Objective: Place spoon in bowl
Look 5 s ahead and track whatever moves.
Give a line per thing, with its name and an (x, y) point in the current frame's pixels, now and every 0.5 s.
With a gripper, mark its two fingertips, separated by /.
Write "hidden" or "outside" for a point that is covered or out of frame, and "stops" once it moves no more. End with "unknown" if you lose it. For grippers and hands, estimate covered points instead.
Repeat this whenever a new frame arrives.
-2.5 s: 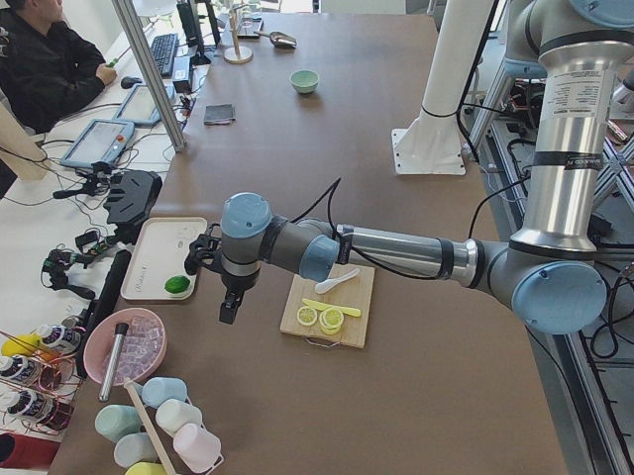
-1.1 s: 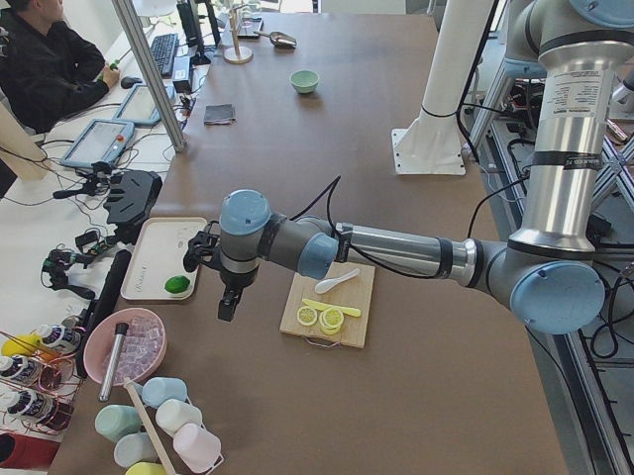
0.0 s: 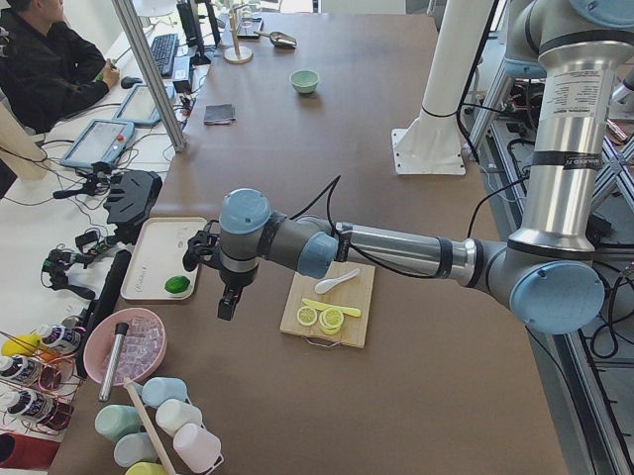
robot's left gripper: (228, 315)/(242, 283) (227, 314)/(241, 283) (225, 305)/(240, 274) (227, 292)/(243, 261) (227, 277)/(243, 248) (224, 286)/(241, 258) (222, 285)/(239, 257) (222, 286)/(239, 257) (223, 285)/(240, 257) (226, 282)/(241, 254) (226, 275)/(240, 247)
robot's right gripper: (319, 10)/(321, 0) (318, 9)/(320, 0) (313, 9)/outside (306, 15)/(307, 7) (303, 19)/(303, 12) (298, 27)/(296, 20) (300, 48)/(297, 42) (301, 67)/(298, 60) (303, 78)/(300, 70) (304, 79)/(302, 75) (300, 75)/(300, 75)

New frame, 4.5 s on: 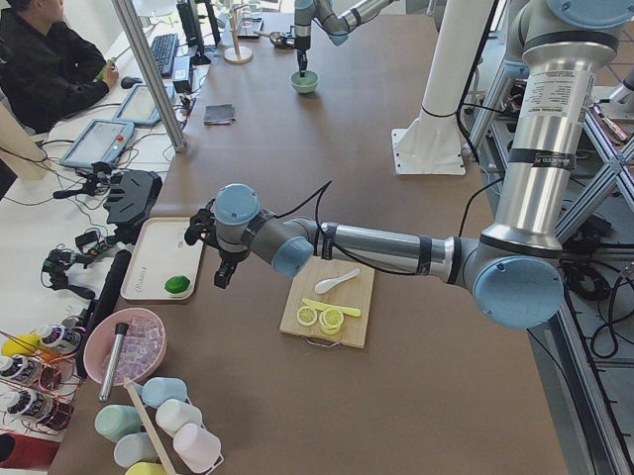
green bowl: (304, 81) (298, 78) (295, 93) (294, 118) (296, 132) (299, 141) stops
robot's left gripper: (226, 282)/(241, 253) (226, 275)/(240, 247) (224, 270)/(238, 243) (225, 264)/(240, 238) (225, 261)/(241, 235) (230, 250)/(245, 225) (247, 234)/(257, 209) (279, 251)/(284, 225) (304, 280)/(302, 253) (322, 280)/(315, 256) (333, 277)/(325, 253)
robot's right gripper: (303, 79)/(302, 76) (299, 74)/(299, 74) (289, 85)/(289, 85) (290, 112)/(290, 112) (299, 132)/(299, 132) (300, 136)/(300, 135) (284, 122)/(285, 114) (269, 91)/(269, 83) (265, 79)/(265, 71) (268, 72)/(270, 65) (269, 68)/(271, 61)

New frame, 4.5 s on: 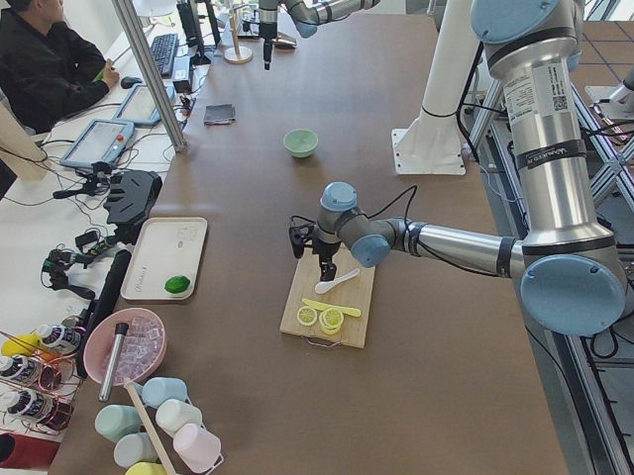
robot's left gripper: (322, 280)/(315, 255) (334, 276)/(326, 253) (345, 277)/(337, 254) (351, 279)/(343, 257) (354, 278)/(346, 259) (354, 279)/(348, 264) (354, 280)/(348, 266) stops

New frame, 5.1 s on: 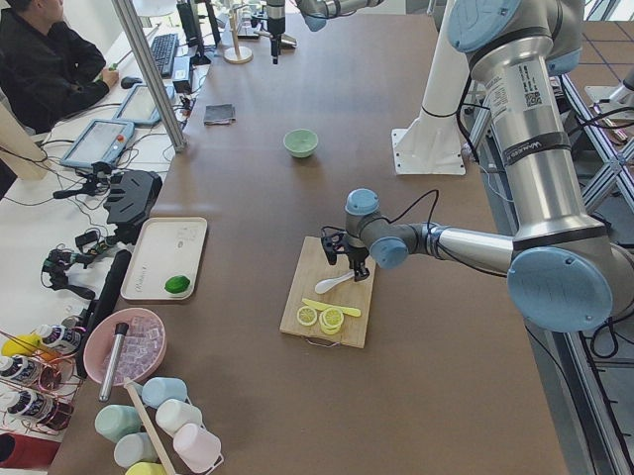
white spoon: (335, 282) (334, 282) (332, 279) (315, 243) (298, 207) (289, 175) (297, 152) (305, 135) (311, 130) stops
robot's left gripper: (357, 281)/(352, 269) (357, 280)/(353, 270) (356, 277)/(355, 273) (354, 270)/(352, 266) (332, 232)/(331, 226) (304, 163)/(303, 158) (314, 142)/(314, 138) (329, 136)/(329, 132) stops
robot's right gripper: (277, 66)/(280, 57) (277, 66)/(280, 57) (279, 65)/(281, 56) (281, 64)/(284, 55) (287, 60)/(289, 51) (290, 60)/(292, 51) stops

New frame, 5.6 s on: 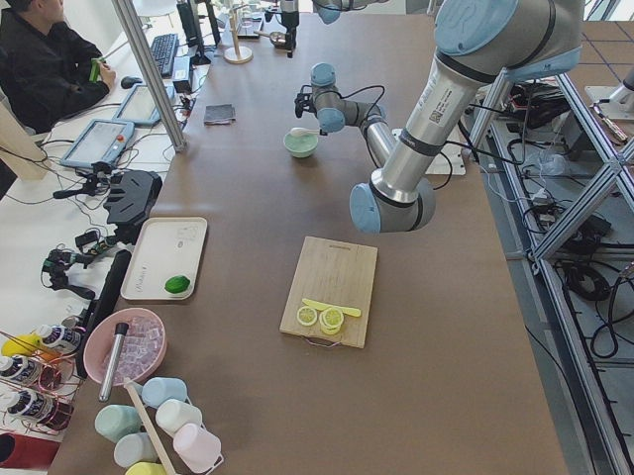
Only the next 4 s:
robot's left gripper: (326, 136)/(326, 132) (322, 137)/(324, 121) (296, 141)/(303, 123) (250, 167)/(264, 152) (219, 215)/(234, 193) (210, 269)/(225, 240) (242, 324)/(253, 290) (254, 337)/(263, 302) (255, 338)/(263, 303)
robot's right gripper: (291, 60)/(294, 50) (291, 60)/(294, 50) (292, 53)/(295, 44) (300, 38)/(301, 28) (311, 24)/(312, 15) (319, 15)/(320, 6) (323, 15)/(324, 7) stops

